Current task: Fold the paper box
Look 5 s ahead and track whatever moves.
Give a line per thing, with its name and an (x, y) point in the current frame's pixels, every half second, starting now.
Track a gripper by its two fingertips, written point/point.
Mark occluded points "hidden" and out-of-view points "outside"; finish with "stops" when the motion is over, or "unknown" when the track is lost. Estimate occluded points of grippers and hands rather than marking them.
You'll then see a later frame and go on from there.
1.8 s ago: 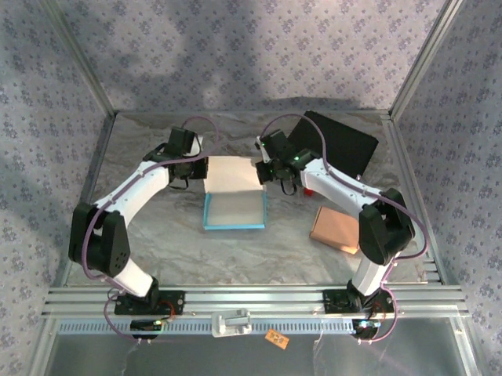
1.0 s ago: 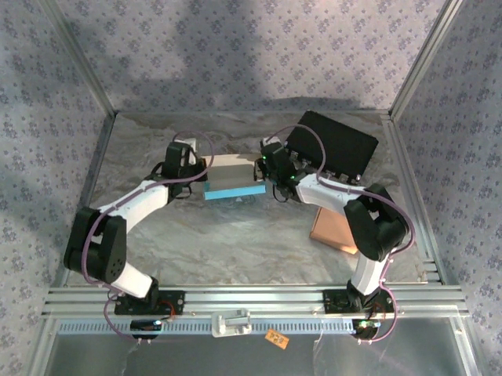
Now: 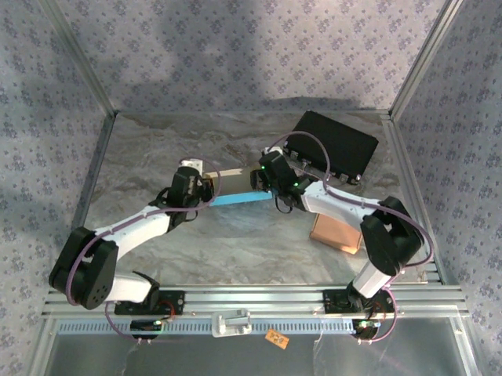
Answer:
blue paper box: (239, 186) (242, 189) (243, 190) (244, 191) (244, 193) (245, 196) (246, 202) (250, 205) (250, 206) (252, 205) (254, 203)
robot's left gripper: (210, 182)/(210, 182) (211, 183)/(211, 183) (210, 185)/(210, 185) (210, 185)/(210, 185) (210, 185)/(210, 185) (200, 184)/(214, 183) (191, 197)/(206, 194) (202, 209)/(216, 202) (213, 217)/(224, 211) (214, 215)/(224, 209) (220, 209)/(228, 205)
robot's right gripper: (256, 176)/(270, 175) (265, 172)/(278, 183) (246, 163)/(251, 180) (244, 166)/(247, 179) (247, 169)/(249, 175) (249, 175)/(249, 175) (256, 191)/(256, 191) (265, 213)/(269, 220) (275, 186)/(288, 197) (268, 195)/(282, 194) (271, 197)/(279, 196)

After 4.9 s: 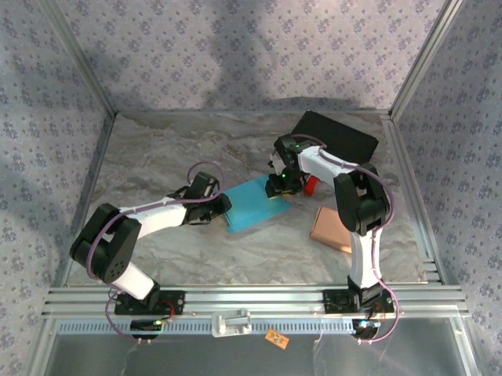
blue paper box: (254, 203) (252, 205) (250, 207) (246, 209) (241, 210) (237, 210) (235, 207) (239, 203) (246, 200) (247, 204) (249, 208)
robot's left gripper: (219, 210)/(228, 205) (223, 205)/(225, 204) (220, 205)/(221, 204) (216, 211)/(216, 211) (213, 212)/(213, 212) (205, 213)/(205, 213) (204, 213)/(204, 213) (195, 179)/(204, 173) (231, 199)/(241, 213) (231, 201)/(238, 216) (237, 206)/(240, 214)
robot's right gripper: (270, 197)/(280, 196) (273, 197)/(277, 196) (271, 202)/(276, 202) (264, 189)/(275, 191) (262, 197)/(275, 200) (256, 196)/(269, 201) (244, 198)/(252, 203) (242, 187)/(247, 193) (257, 188)/(262, 195) (259, 195)/(263, 202) (259, 196)/(266, 209)

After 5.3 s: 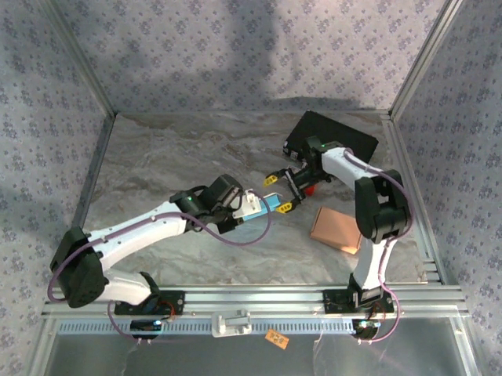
blue paper box: (251, 211) (244, 224) (240, 225) (239, 224) (239, 224) (238, 222) (236, 222) (236, 222) (234, 222) stops
robot's left gripper: (238, 211)/(240, 217) (232, 222)/(235, 229) (228, 220)/(232, 229) (228, 219)/(231, 229) (228, 218)/(232, 228) (228, 218)/(231, 227) (227, 217)/(231, 227) (227, 217)/(231, 226) (223, 203)/(231, 215) (221, 206)/(230, 217) (208, 191)/(221, 199)
robot's right gripper: (264, 189)/(275, 209) (294, 179)/(307, 188) (275, 205)/(287, 200) (272, 204)/(280, 200) (272, 205)/(275, 204) (271, 204)/(271, 204) (270, 207)/(271, 207) (269, 206)/(269, 206) (267, 203)/(268, 203) stops

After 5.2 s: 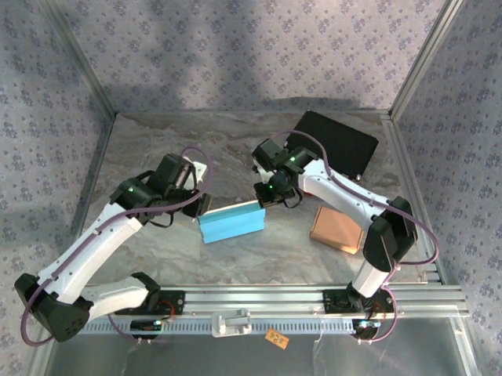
robot's left gripper: (194, 197)/(205, 202) (185, 212)/(193, 214) (190, 217)/(197, 219) (193, 215)/(197, 216) (192, 215)/(197, 216) (194, 215)/(195, 215) (196, 214)/(196, 214) (197, 214)/(197, 214) (197, 216)/(197, 216) (198, 220)/(198, 220) (199, 222)/(199, 222)

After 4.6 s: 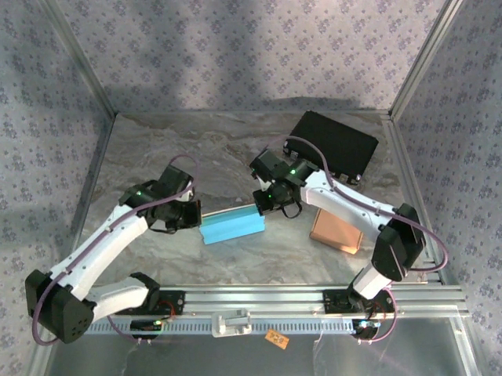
blue paper box: (232, 224) (234, 225) (234, 224) (235, 223) (235, 223) (235, 223) (235, 223) (235, 223) (242, 226) (252, 232) (251, 231)
robot's left gripper: (198, 221)/(198, 221) (200, 222)/(200, 222) (200, 222)/(200, 222) (201, 222)/(201, 222) (198, 225)/(203, 224) (187, 223)/(198, 217) (194, 228)/(201, 222) (197, 229)/(202, 225) (204, 235)/(209, 232) (207, 251)/(213, 247) (206, 231)/(214, 226)
robot's right gripper: (264, 207)/(264, 207) (260, 209)/(269, 207) (262, 199)/(278, 214) (260, 204)/(269, 218) (261, 209)/(267, 218) (262, 211)/(267, 218) (262, 211)/(266, 218) (262, 212)/(266, 218) (272, 219)/(276, 223) (286, 241)/(294, 246) (264, 236)/(277, 251)

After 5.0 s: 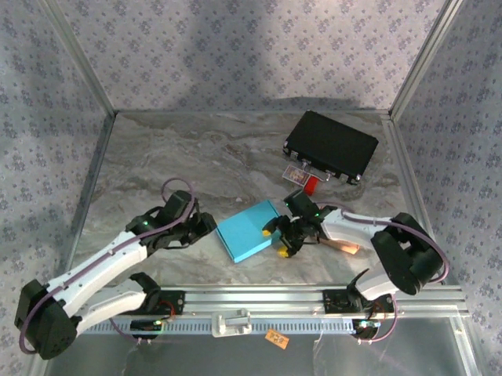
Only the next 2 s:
blue paper box: (251, 231) (238, 219) stops
robot's left gripper: (206, 231)/(214, 225) (188, 226)/(207, 211) (140, 192)/(169, 181) (134, 201)/(161, 194) (137, 188)/(164, 183)
robot's right gripper: (264, 235)/(277, 250) (269, 212)/(284, 232) (346, 186)/(376, 193) (348, 190)/(375, 195) (339, 186)/(365, 189)

